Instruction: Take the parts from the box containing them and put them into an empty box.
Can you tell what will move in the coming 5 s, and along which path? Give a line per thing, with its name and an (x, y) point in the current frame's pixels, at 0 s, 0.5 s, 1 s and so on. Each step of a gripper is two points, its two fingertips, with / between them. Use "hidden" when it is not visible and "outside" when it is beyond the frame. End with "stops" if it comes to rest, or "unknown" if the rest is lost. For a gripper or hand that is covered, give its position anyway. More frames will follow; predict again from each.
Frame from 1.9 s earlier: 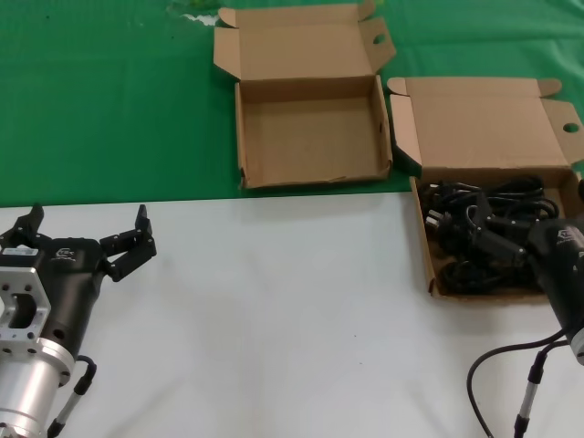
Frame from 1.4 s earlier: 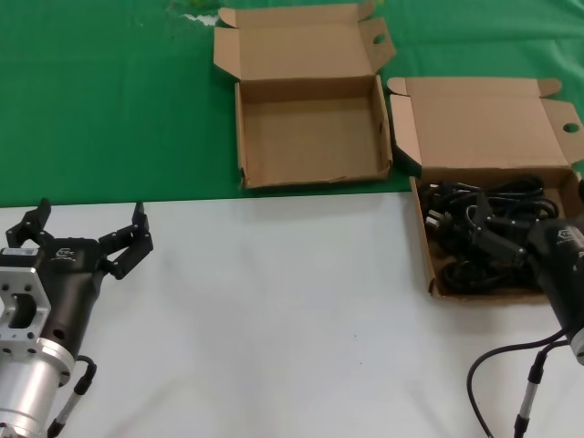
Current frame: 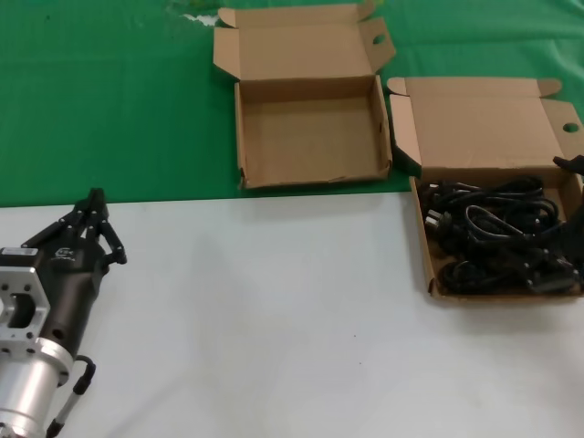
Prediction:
bundled black power cord: (499, 228) (499, 228) (499, 228) (499, 228) (499, 228) (499, 226) (499, 220) (500, 215) (502, 213) (511, 172) (484, 132)
robot's right gripper: (504, 247)/(556, 164) (535, 270)/(552, 174) (532, 273)/(538, 181) (530, 271)/(532, 183) (530, 263)/(532, 178) (525, 257)/(528, 184) (516, 245)/(519, 191) (509, 223)/(510, 203) (512, 217)/(513, 205) (517, 175)/(518, 161) (489, 133)/(492, 119)

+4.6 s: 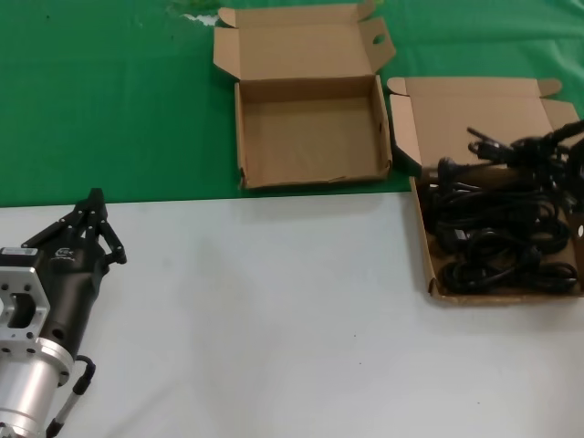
bundled black power cord: (514, 162) (476, 124) (403, 116) (349, 117) (328, 124) (324, 131) (328, 140) stops
robot's left gripper: (94, 191)/(99, 191) (94, 191)/(99, 191) (94, 191)/(99, 191) (94, 191)/(99, 191) (94, 191)/(99, 191) (94, 191)/(99, 191) (94, 191)/(99, 191) (94, 191)/(99, 191) (94, 191)/(99, 191) (90, 191)/(103, 191) (80, 192)/(112, 193)
robot's right gripper: (516, 164)/(518, 150) (477, 129)/(480, 115) (408, 116)/(411, 102) (344, 121)/(346, 107) (316, 122)/(317, 109) (313, 131)/(315, 118) (321, 133)/(324, 106) (345, 123)/(357, 70) (387, 121)/(415, 42) (391, 130)/(427, 44) (395, 145)/(448, 68)

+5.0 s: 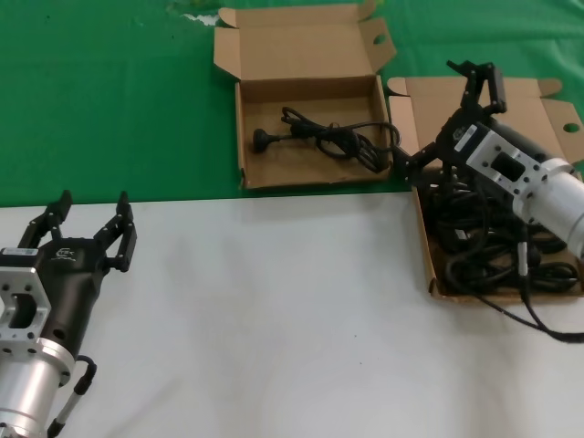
robot's left gripper: (80, 192)/(112, 193) (57, 198)/(130, 199) (43, 203)/(140, 204) stops
robot's right gripper: (395, 145)/(448, 68) (407, 159)/(477, 95) (428, 173)/(512, 127) (459, 188)/(553, 161) (485, 198)/(582, 185) stops

